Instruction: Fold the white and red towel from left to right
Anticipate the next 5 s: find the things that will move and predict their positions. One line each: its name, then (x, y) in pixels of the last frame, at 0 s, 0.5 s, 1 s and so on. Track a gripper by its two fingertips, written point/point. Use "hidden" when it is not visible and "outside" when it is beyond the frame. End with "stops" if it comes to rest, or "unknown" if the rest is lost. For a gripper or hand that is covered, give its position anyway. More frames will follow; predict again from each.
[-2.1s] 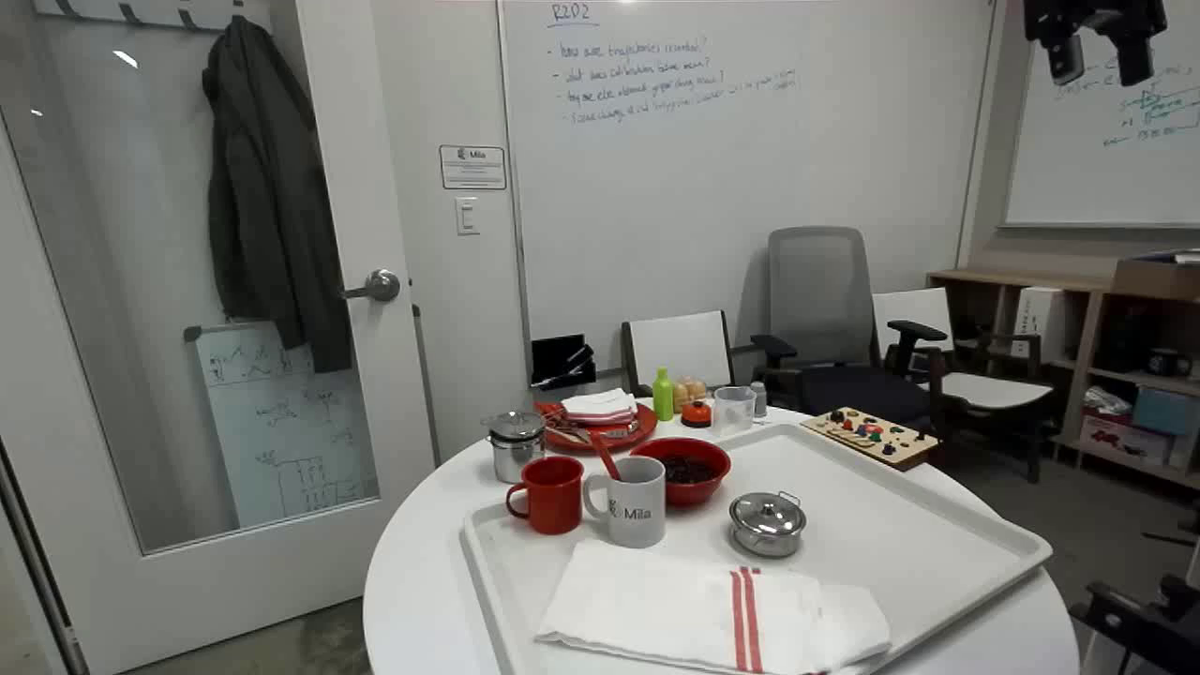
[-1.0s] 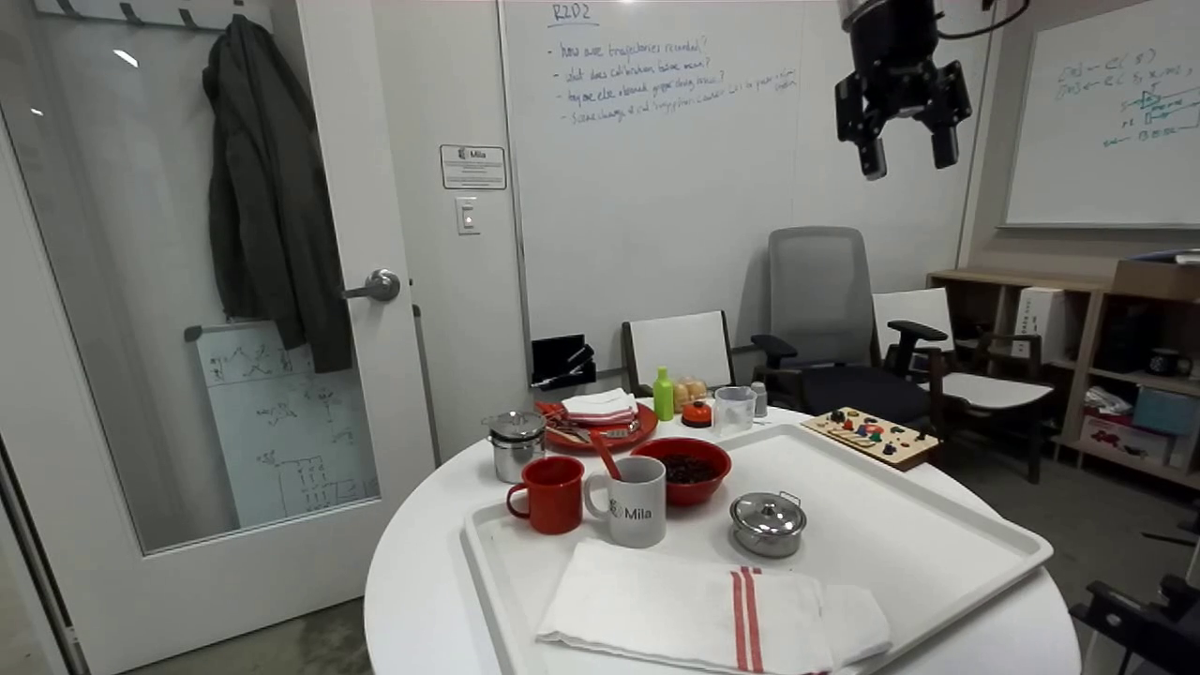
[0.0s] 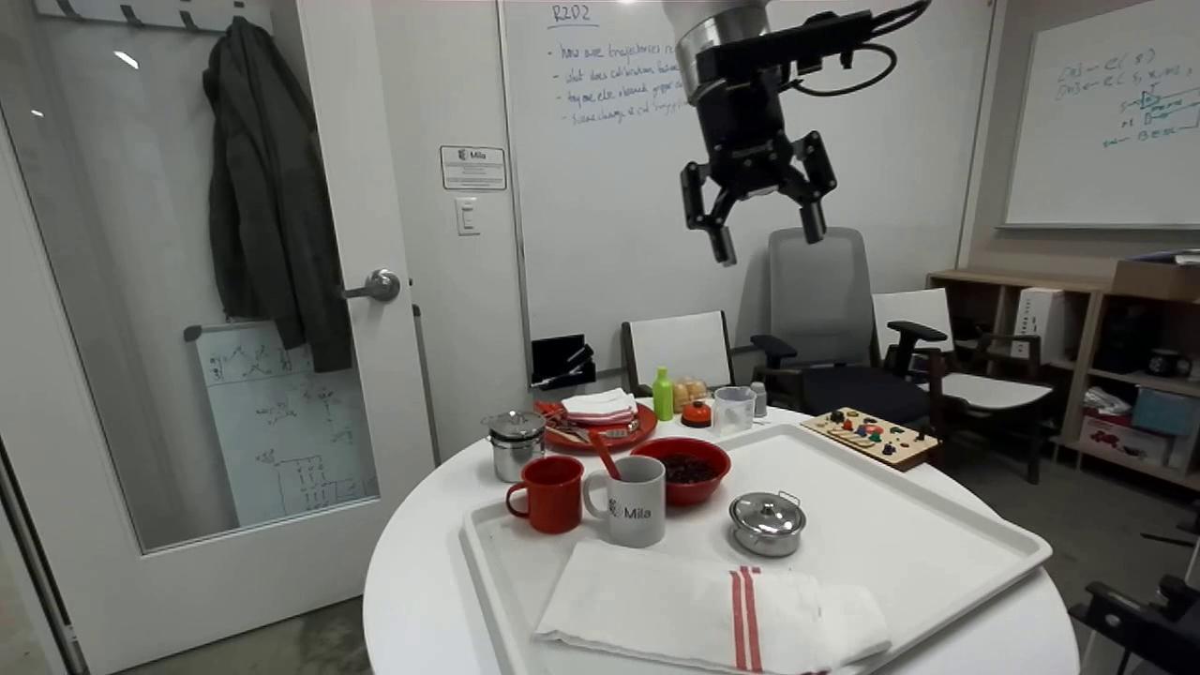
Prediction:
gripper: (816, 241)/(738, 264) (726, 305)/(644, 333) (699, 359)/(617, 386) (671, 431)/(600, 460) (660, 439)/(593, 470) (652, 478)/(586, 511) (627, 493)/(563, 524) (601, 507)/(538, 535) (597, 534)/(539, 560) (595, 533)/(534, 558) (594, 551)/(533, 575)

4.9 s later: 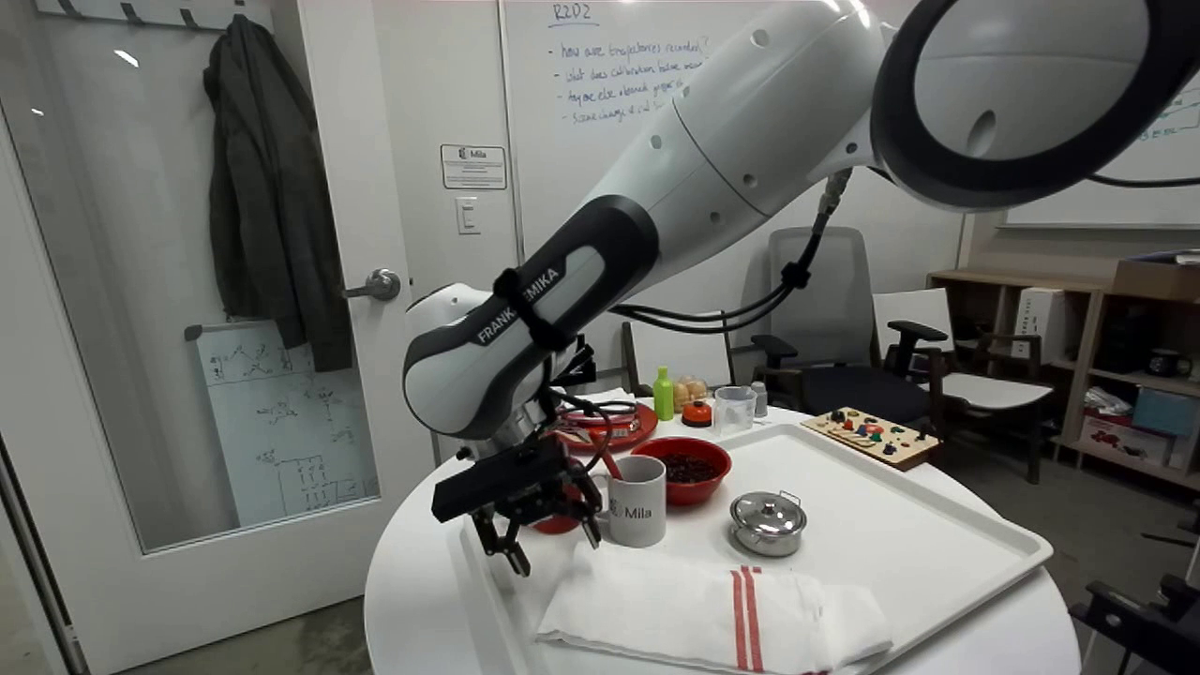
white towel with red stripes: (703, 611) (703, 611) (702, 611) (691, 611) (685, 613) (704, 618) (733, 620) (745, 619) (754, 617) (766, 617) (779, 615)
gripper: (594, 543)/(530, 569) (592, 573)/(554, 587) (580, 587)/(574, 589) (566, 583)/(558, 585) (561, 577)/(553, 579) (600, 603)/(592, 605) (659, 601)/(650, 603) (695, 578)/(686, 580) (730, 578)/(721, 580) (778, 564)/(769, 567) (822, 565)/(813, 567)

